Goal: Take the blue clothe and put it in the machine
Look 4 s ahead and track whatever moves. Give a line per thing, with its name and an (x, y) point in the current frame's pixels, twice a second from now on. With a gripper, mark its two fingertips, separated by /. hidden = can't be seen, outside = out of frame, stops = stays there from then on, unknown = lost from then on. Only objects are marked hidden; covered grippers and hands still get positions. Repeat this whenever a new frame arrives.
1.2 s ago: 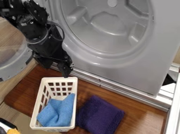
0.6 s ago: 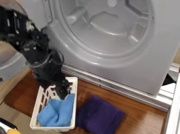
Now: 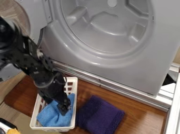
blue cloth: (57, 112) (58, 112) (58, 112) (57, 95) (72, 74) (90, 55) (102, 43) (103, 43) (103, 43)
black robot gripper: (49, 104)/(63, 115) (57, 110)/(67, 119) (59, 112)/(65, 116) (55, 93)/(58, 95) (70, 71)/(73, 73) (90, 52)/(93, 54) (102, 39)/(107, 41) (102, 35)/(112, 39) (101, 32)/(116, 36)

